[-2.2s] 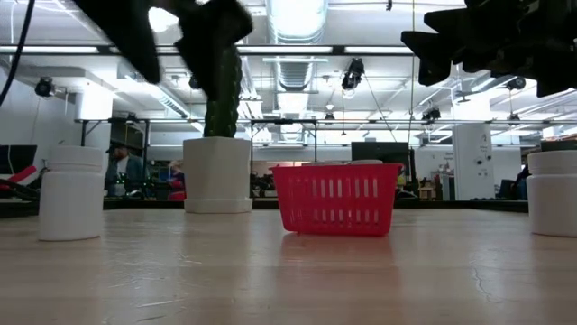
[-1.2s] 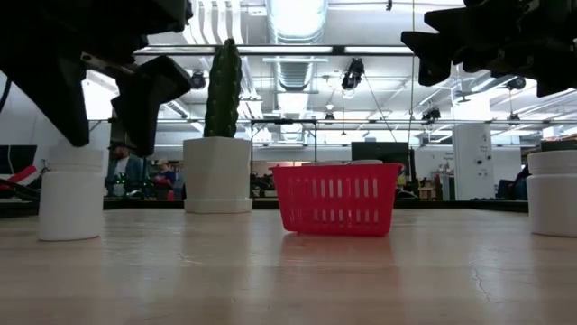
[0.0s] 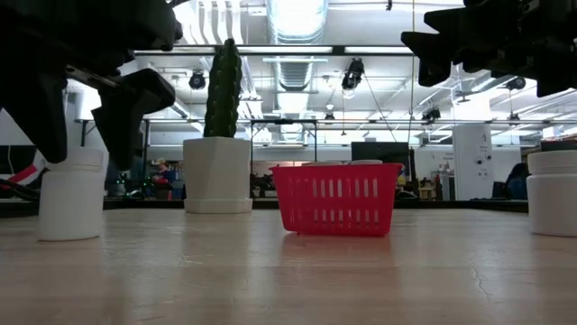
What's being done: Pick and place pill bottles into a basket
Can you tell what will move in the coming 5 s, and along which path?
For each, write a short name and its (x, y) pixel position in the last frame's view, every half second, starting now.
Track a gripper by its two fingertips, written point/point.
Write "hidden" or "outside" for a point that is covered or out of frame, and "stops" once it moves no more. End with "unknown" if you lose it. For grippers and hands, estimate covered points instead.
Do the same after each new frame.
white pill bottle: (71, 193) (71, 193) (71, 193) (68, 193) (68, 186) (112, 142) (186, 110) (259, 95) (304, 102) (317, 134) (321, 165)
robot's left gripper: (123, 164)/(65, 156) (108, 185)/(52, 183) (114, 185)/(59, 182) (112, 184)/(66, 182) (108, 177)/(79, 176) (150, 133)/(126, 127) (211, 104)/(193, 97) (289, 69)/(276, 63) (323, 109)/(312, 107) (335, 115)/(327, 114) (337, 146)/(329, 148)

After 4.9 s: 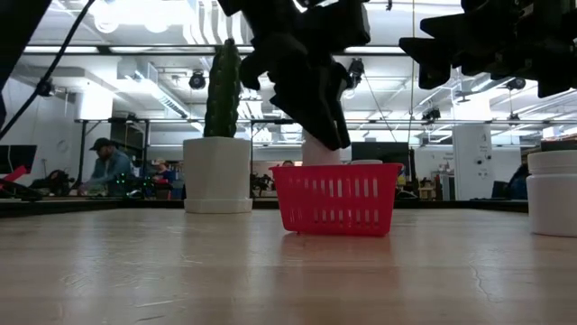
white pill bottle: (321, 164) (320, 170) (316, 177) (313, 181) (320, 191) stops
robot's left gripper: (337, 144)/(329, 146) (335, 149)/(327, 152) (332, 153)/(324, 156) (330, 156)/(322, 159) (335, 153)/(327, 157) (343, 139)/(335, 142) (335, 82)/(328, 79) (308, 44)/(300, 38) (261, 34)/(252, 25) (243, 32)/(233, 22) (243, 32)/(232, 22)
robot's right gripper: (418, 27)/(399, 43) (418, 27)/(399, 43) (418, 27)/(399, 43) (418, 27)/(399, 43) (418, 28)/(399, 43) (418, 29)/(399, 44) (421, 44)/(401, 58) (431, 53)/(405, 69) (456, 49)/(422, 66) (501, 65)/(457, 86) (530, 99)/(483, 117)

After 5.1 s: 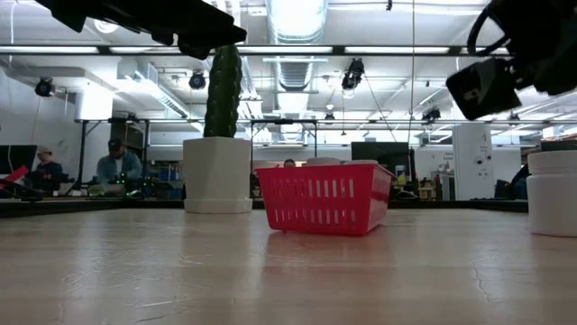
white pill bottle: (556, 193) (556, 193) (556, 193) (556, 193) (556, 193) (556, 193) (537, 168) (472, 113) (403, 101) (371, 136) (353, 163)
robot's right gripper: (533, 89)/(484, 108) (552, 72)/(496, 93) (567, 108)/(512, 123) (559, 149)/(508, 155) (563, 158)/(504, 163) outside/(510, 186) (566, 189)/(523, 189) (468, 97)/(440, 102) (410, 87)/(392, 91) (364, 134)/(348, 134) (356, 161)/(340, 158)

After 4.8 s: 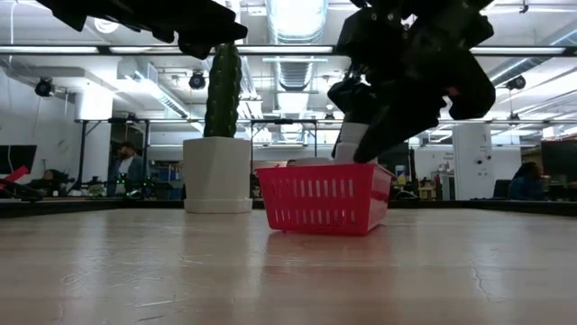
white pill bottle: (352, 159) (353, 170) (354, 181) (355, 191) stops
red plastic basket: (325, 199) (329, 199) (333, 199) stops
robot's right gripper: (355, 159)/(338, 157) (364, 166)/(348, 163) (364, 167)/(342, 160) (359, 167)/(341, 159) (362, 155)/(344, 149) (416, 74)/(382, 86) outside/(525, 62) outside outside outside outside

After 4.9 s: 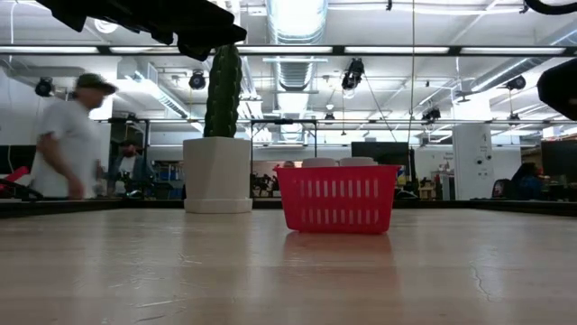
white pill bottle: hidden (507, 100) (387, 90) (376, 114) (371, 146) (372, 155) (372, 166) (372, 178) (372, 190) stops
red plastic basket: (337, 199) (337, 199) (337, 199) (337, 199) (337, 199) (337, 199) (341, 199) (346, 199) (352, 199) stops
robot's left gripper: (243, 32)/(233, 21) (243, 31)/(233, 20) (243, 31)/(232, 19) (243, 31)/(233, 19) (244, 31)/(233, 19) (244, 30)/(233, 18) (243, 30)/(233, 19) (244, 30)/(233, 19) (244, 30)/(233, 19) (240, 28)/(227, 15) (231, 26)/(216, 13)
robot's right gripper: outside (524, 82)/(480, 91) (387, 75)/(366, 78) (369, 95)/(351, 96) (365, 119)/(348, 118) (366, 142)/(349, 139) (372, 146)/(352, 143) (374, 146)/(351, 143) (372, 140)/(349, 137) (337, 49)/(322, 57) outside/(360, 10)

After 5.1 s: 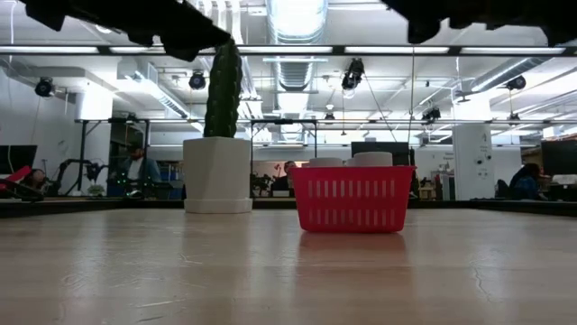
robot's left gripper: (227, 34)/(213, 24) (215, 35)/(199, 24) (197, 26)/(180, 13) (169, 7)/outside outside outside outside (77, 34)/outside (59, 47)/outside (28, 172)/outside outside
robot's right gripper: outside (432, 2)/(422, 12) (463, 0)/(452, 10) (458, 11)/(458, 11) (458, 11)/(458, 11) (457, 15)/(457, 15) (455, 21)/(455, 21) stops

